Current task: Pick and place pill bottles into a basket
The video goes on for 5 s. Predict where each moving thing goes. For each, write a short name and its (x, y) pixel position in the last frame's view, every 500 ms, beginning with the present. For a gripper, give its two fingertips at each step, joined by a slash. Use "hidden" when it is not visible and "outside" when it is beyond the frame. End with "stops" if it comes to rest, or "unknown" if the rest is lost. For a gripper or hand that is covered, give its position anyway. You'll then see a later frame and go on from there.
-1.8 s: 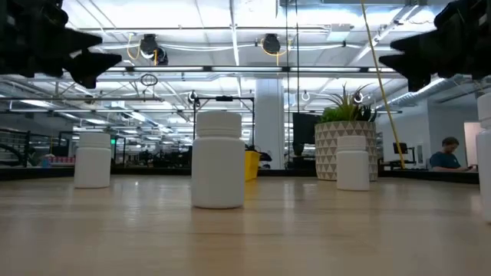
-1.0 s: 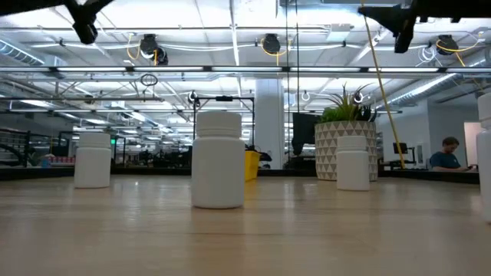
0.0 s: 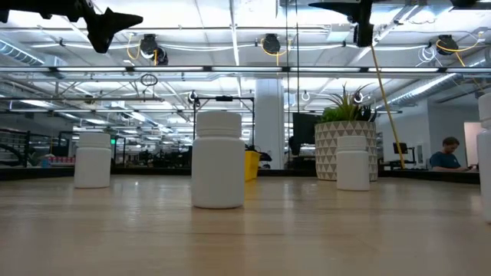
white pill bottle: (352, 163) (352, 163) (352, 163) (352, 163) (352, 163) (352, 163) (345, 157) (316, 125) (285, 83) (270, 66) (255, 49)
robot's left gripper: (144, 18)/outside (142, 1)/outside outside stops
robot's right gripper: outside outside (321, 47)/(337, 69) (337, 104)/(366, 121) (338, 131)/(367, 144) (342, 133)/(362, 142) (346, 133)/(359, 139) (313, 99)/(325, 109) (284, 42)/(293, 56) (271, 6)/(277, 19) (266, 5)/(274, 15)

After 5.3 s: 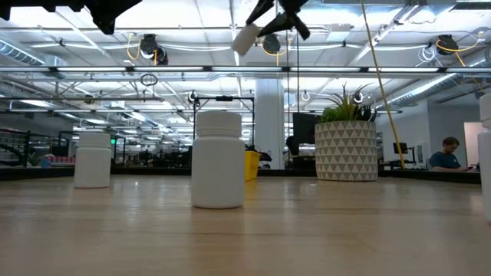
white pill bottle: (245, 39) (243, 75) (242, 107) (245, 127) (248, 147) (250, 159) (250, 159) hidden hidden hidden hidden
robot's right gripper: (248, 22)/(255, 31) (239, 59)/(248, 66) (242, 94)/(250, 98) (247, 122)/(254, 124) (247, 143)/(255, 144) (250, 145)/(259, 145) (249, 144)/(259, 145) (245, 140)/(257, 141) (234, 89)/(246, 95) (237, 9)/(245, 24) outside/(284, 9)

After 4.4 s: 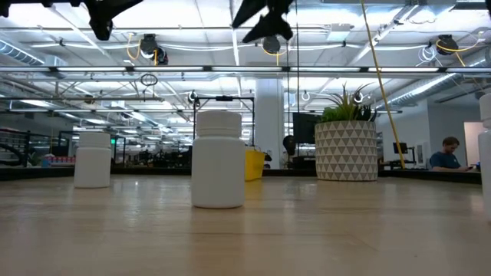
robot's left gripper: outside outside (143, 11)/outside (135, 29)/(116, 2) (136, 33)/(117, 9) (136, 44)/(118, 22) (136, 54)/(119, 33) (137, 63)/(121, 42) (136, 65)/(121, 45) stops
robot's right gripper: (235, 26)/(244, 38) outside outside/(310, 23) outside outside outside outside outside/(472, 4) outside (488, 56)/outside outside

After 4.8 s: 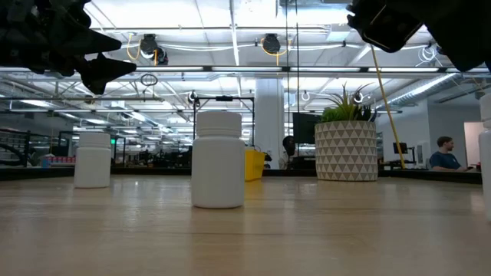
white pill bottle: (488, 158) (488, 158) (488, 158) (488, 158) (488, 158) (488, 158) (488, 158) (488, 158) (479, 155) (471, 153) (462, 150)
robot's right gripper: (475, 60)/outside (489, 66)/outside (489, 63)/outside (440, 17)/(476, 48) (482, 59)/outside (467, 54)/outside (449, 40)/outside outside outside outside (468, 114)/outside

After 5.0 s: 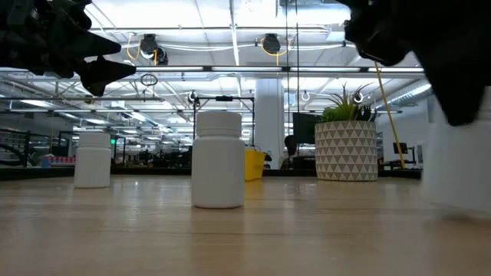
white pill bottle: (462, 150) (305, 102) (234, 84) (239, 101) (245, 118) (250, 136) (245, 142) (245, 142) (246, 148) (247, 154) hidden
robot's right gripper: (468, 114)/outside (305, 82)/(324, 91) (236, 67)/(249, 78) (245, 66)/(256, 74) (247, 96)/(257, 102) (255, 124)/(264, 127) (247, 130)/(256, 133) (248, 130)/(257, 133) (249, 137)/(258, 140) (250, 144)/(259, 147) (248, 144)/(259, 147)

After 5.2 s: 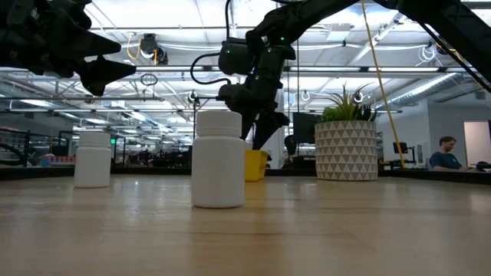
robot's left gripper: (136, 69)/(121, 49) (136, 69)/(121, 49) (136, 69)/(121, 49) (136, 69)/(121, 49) (136, 69)/(121, 49) (136, 69)/(121, 48) (136, 70)/(121, 49) (139, 35)/outside outside (108, 8)/outside (111, 38)/(101, 2)
robot's right gripper: (245, 143)/(259, 147) (240, 123)/(256, 131) (241, 59)/(250, 66) (282, 30)/(282, 30) (352, 35)/(352, 35) (374, 45)/(374, 45) (412, 47)/(411, 48) (407, 63)/(406, 64) (405, 58)/(404, 59) stops

